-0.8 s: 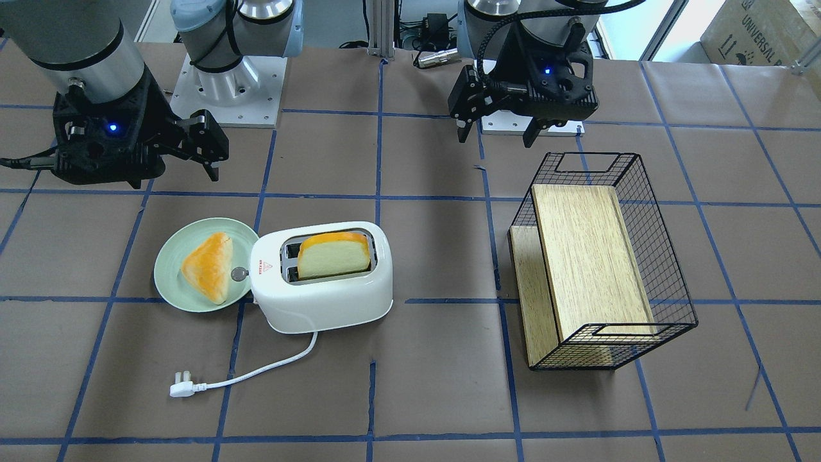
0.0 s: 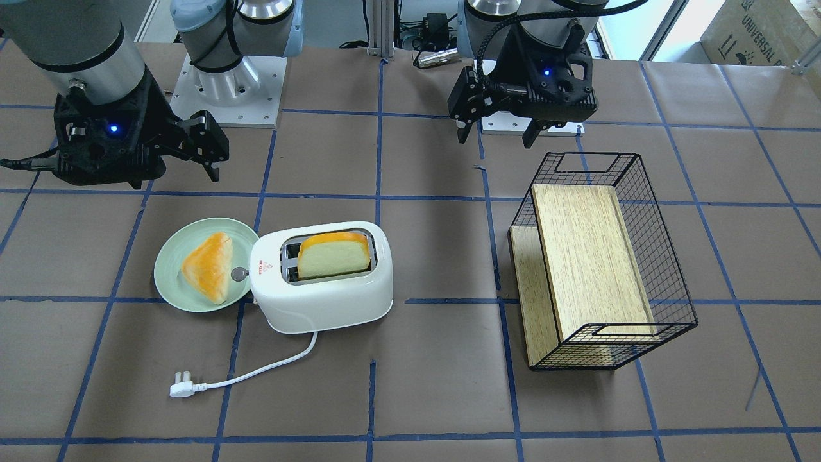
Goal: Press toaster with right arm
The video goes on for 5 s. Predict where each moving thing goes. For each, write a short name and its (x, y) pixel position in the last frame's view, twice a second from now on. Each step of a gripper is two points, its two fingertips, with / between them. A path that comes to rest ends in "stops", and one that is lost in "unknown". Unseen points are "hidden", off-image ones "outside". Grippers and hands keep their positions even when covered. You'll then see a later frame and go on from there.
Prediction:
left gripper: (214, 181)/(137, 189) (215, 181)/(138, 189) (213, 183)/(140, 192) (188, 207)/(158, 212) (181, 228)/(175, 230) (197, 244)/(191, 246) (212, 260)/(207, 262) (225, 269)/(220, 271) (235, 270)/(230, 273) (241, 278)/(236, 280) (247, 285)/(242, 288)

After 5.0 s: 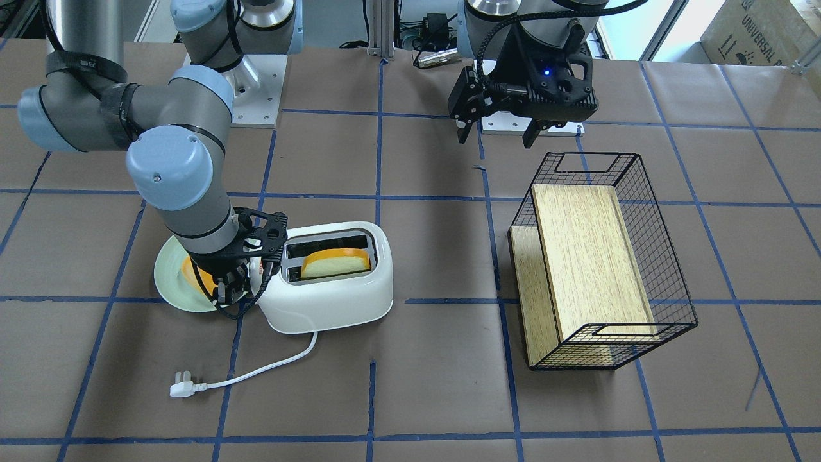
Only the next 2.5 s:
left gripper: (248, 286)/(242, 289) (249, 290)/(244, 292) (250, 293)/(245, 296) (250, 292)/(245, 295) (244, 279)/(239, 281) (230, 251)/(224, 254)

